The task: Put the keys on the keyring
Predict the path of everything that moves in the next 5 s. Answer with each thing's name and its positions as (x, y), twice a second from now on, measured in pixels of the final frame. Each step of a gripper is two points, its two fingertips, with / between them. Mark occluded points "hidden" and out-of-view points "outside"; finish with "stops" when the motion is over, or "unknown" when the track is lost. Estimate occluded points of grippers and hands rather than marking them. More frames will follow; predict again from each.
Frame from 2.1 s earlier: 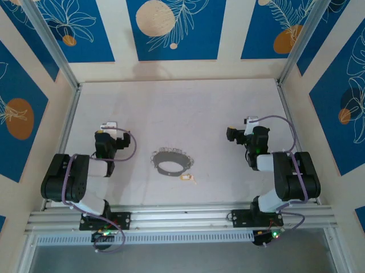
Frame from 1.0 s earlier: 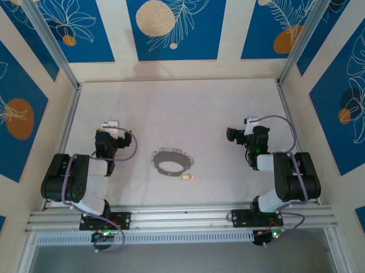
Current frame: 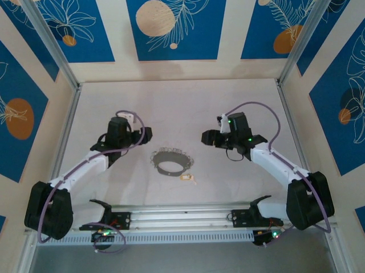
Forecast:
large metal keyring holder with small rings: (172, 162) (172, 162) (170, 160) (167, 156) (165, 155) (165, 155) (165, 155) (165, 155) (164, 155) (164, 154) (163, 150)
robot's left gripper: (134, 131)/(149, 130) (152, 153)/(166, 154) (153, 156)/(168, 157) (150, 149)/(165, 151) (151, 138)/(166, 139) (151, 134)/(166, 135) (149, 136)/(164, 137) (148, 138)/(163, 138) (149, 137)/(164, 138) (149, 136)/(164, 137) (147, 135)/(162, 134)
robot's right gripper: (202, 137)/(211, 139) (190, 161)/(195, 162) (188, 165)/(191, 165) (182, 157)/(183, 157) (178, 156)/(183, 157) (180, 165)/(184, 166) (177, 161)/(181, 161) (178, 160)/(182, 160) (180, 161)/(181, 161) (180, 161)/(181, 161) (179, 154)/(180, 154)

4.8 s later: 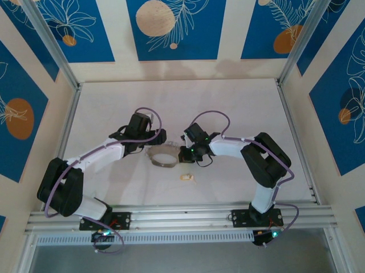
large metal keyring holder with small rings: (164, 154) (162, 144) (175, 139) (172, 137) (165, 136) (160, 140) (161, 146) (161, 150) stops
robot's left gripper: (147, 136)/(163, 135) (143, 130)/(158, 128) (150, 123)/(162, 122) (161, 121)/(168, 121) (156, 121)/(165, 120) (147, 121)/(158, 119) (147, 124)/(158, 122) stops
robot's right gripper: (180, 160)/(181, 160) (177, 139)/(178, 139) (179, 126)/(179, 126) (178, 122)/(178, 122) (171, 123)/(171, 123) (169, 124)/(169, 124) (178, 139)/(178, 139) (179, 149)/(179, 149) (178, 144)/(181, 145) (178, 151)/(182, 151) (178, 151)/(181, 152)

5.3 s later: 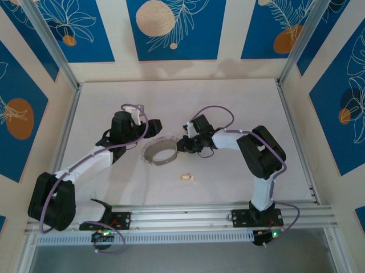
large metal keyring holder with small rings: (161, 151) (161, 151) (161, 151) (162, 149) (172, 142) (183, 132) (182, 129) (181, 127) stops
robot's left gripper: (150, 124)/(160, 122) (150, 124)/(160, 122) (150, 124)/(161, 122) (150, 124)/(161, 122) (151, 123)/(161, 121) (157, 114)/(165, 114) (167, 107)/(170, 107) (170, 105)/(172, 105) (174, 109)/(176, 109) (176, 111)/(178, 111) (177, 110)/(178, 110)
robot's right gripper: (177, 149)/(179, 150) (177, 149)/(179, 149) (178, 151)/(180, 151) (180, 150)/(180, 150) (180, 128)/(180, 128) (185, 116)/(185, 116) (183, 114)/(183, 113) (181, 113)/(181, 113) stops

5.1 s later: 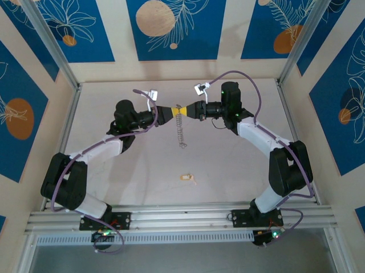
large metal keyring holder with small rings: (181, 126) (180, 126) (183, 125) (184, 123) (183, 119) (181, 116) (182, 116) (183, 116) stops
robot's left gripper: (178, 110)/(178, 111) (178, 110)/(178, 110) (180, 112)/(180, 112) (179, 108)/(179, 108) (178, 102)/(178, 102) (177, 98)/(177, 98) (178, 99)/(178, 99) (179, 99)/(179, 99) (180, 98)/(180, 98) (180, 98)/(180, 99) (180, 99)/(182, 103)
robot's right gripper: (180, 111)/(180, 111) (180, 111)/(180, 111) (194, 106)/(197, 105) (192, 109)/(195, 108) (195, 105)/(197, 103) (186, 104)/(187, 102) (185, 99)/(186, 98) (183, 100)/(184, 98) (183, 99)/(184, 99) (183, 99)/(184, 99) (185, 102)/(185, 102)

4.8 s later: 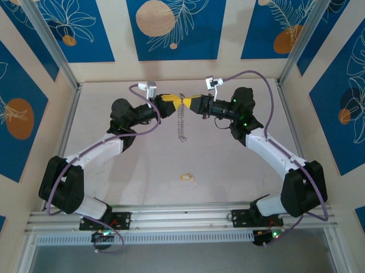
large metal keyring holder with small rings: (181, 118) (183, 121) (183, 125) (182, 125) (181, 126) (181, 127) (181, 127) (181, 126) (181, 128) (179, 129) (170, 125)
robot's left gripper: (180, 99)/(181, 100) (176, 98)/(179, 104) (174, 99)/(177, 106) (177, 101)/(179, 106) (178, 103)/(179, 107) (178, 104)/(179, 107) (179, 107)/(179, 107) (180, 109)/(180, 109) (180, 109)/(180, 109) (177, 113)/(177, 114) (167, 109)/(167, 109)
robot's right gripper: (184, 100)/(184, 100) (188, 103)/(188, 103) (187, 107)/(187, 107) (183, 110)/(183, 110) (182, 110)/(182, 109) (182, 109)/(182, 109) (182, 109)/(183, 109) (182, 109)/(182, 109) (182, 109)/(182, 109) (193, 105)/(195, 102) (192, 143)/(198, 143)

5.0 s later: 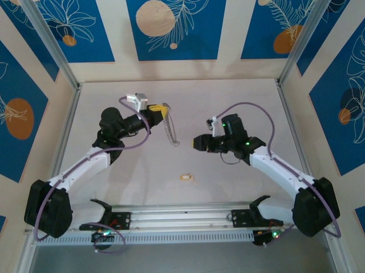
key with yellow tag: (188, 178) (188, 178) (188, 178) (188, 178) (188, 178) (189, 178) (191, 176) (197, 161) (198, 152) (198, 148) (197, 163)
robot's right gripper: (192, 143)/(198, 144) (188, 170)/(194, 169) (186, 174)/(191, 172) (188, 174)/(192, 172) (188, 174)/(192, 172) (189, 174)/(192, 173) (191, 172)/(191, 172) (196, 154)/(197, 154) (198, 149)/(198, 149) (197, 145)/(197, 145) (193, 161)/(193, 161)

